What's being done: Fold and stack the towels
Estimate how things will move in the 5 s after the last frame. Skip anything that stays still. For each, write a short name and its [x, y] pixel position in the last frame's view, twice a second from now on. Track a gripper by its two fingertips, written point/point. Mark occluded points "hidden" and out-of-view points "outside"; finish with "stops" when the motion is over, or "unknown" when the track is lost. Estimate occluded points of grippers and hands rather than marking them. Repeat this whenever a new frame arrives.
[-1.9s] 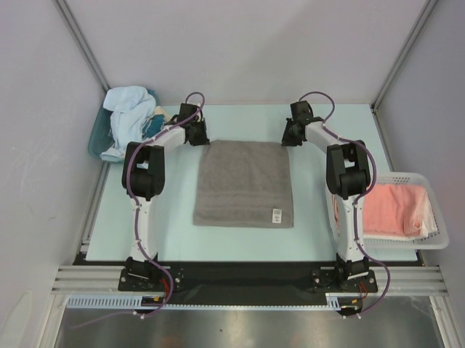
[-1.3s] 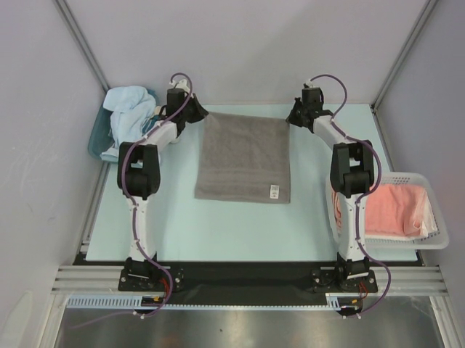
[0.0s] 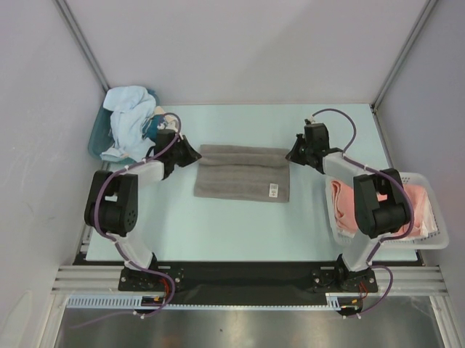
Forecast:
robot's left gripper: [199, 156]/[199, 156] [198, 160]/[198, 160] [196, 166]/[196, 166] [196, 171]/[196, 171] [196, 172]/[196, 172] [195, 175]/[195, 175] [191, 184]/[194, 182] [200, 168]/[204, 167] [209, 190]/[211, 190] [209, 186]/[211, 185] [212, 180]/[215, 180]
robot's right gripper: [289, 157]/[289, 157] [290, 163]/[290, 163] [288, 171]/[288, 171] [289, 176]/[289, 176] [289, 179]/[289, 179] [288, 181]/[288, 181] [288, 186]/[295, 188] [283, 177]/[291, 179] [281, 193]/[289, 195] [282, 177]/[296, 181] [277, 181]/[288, 183]

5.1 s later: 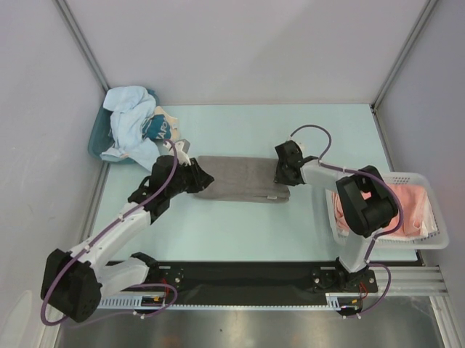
gray towel: [243, 179] [244, 185] [260, 205] [288, 209] [308, 203] [333, 195] [344, 194] [347, 195] [353, 195] [359, 196] [365, 198]
robot's left gripper: [210, 178]/[213, 178] [206, 182]/[206, 182] [206, 194]/[206, 194] [208, 197]/[208, 197] [209, 203]/[209, 203] stops
robot's right gripper: [278, 181]/[284, 182] [284, 194]/[284, 194] [303, 215]/[303, 215] [334, 208]/[334, 208] [352, 190]/[352, 190] [383, 189]/[383, 189] [395, 194]/[395, 194] [400, 199]/[400, 199] [411, 202]/[411, 202] [419, 206]/[419, 206] [426, 207]/[426, 207]

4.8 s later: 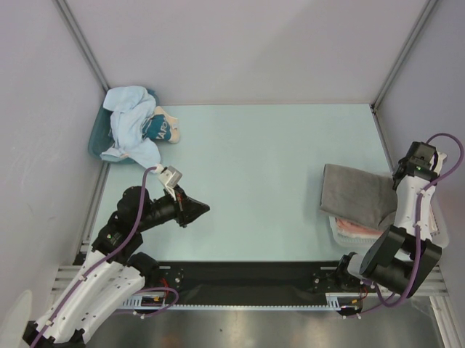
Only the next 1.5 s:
gray towel: [363, 196] [369, 199] [372, 201] [373, 202]
robot's right gripper: [423, 206]/[423, 206] [430, 206]/[430, 206] [430, 202]/[437, 204] [420, 175]/[446, 192]

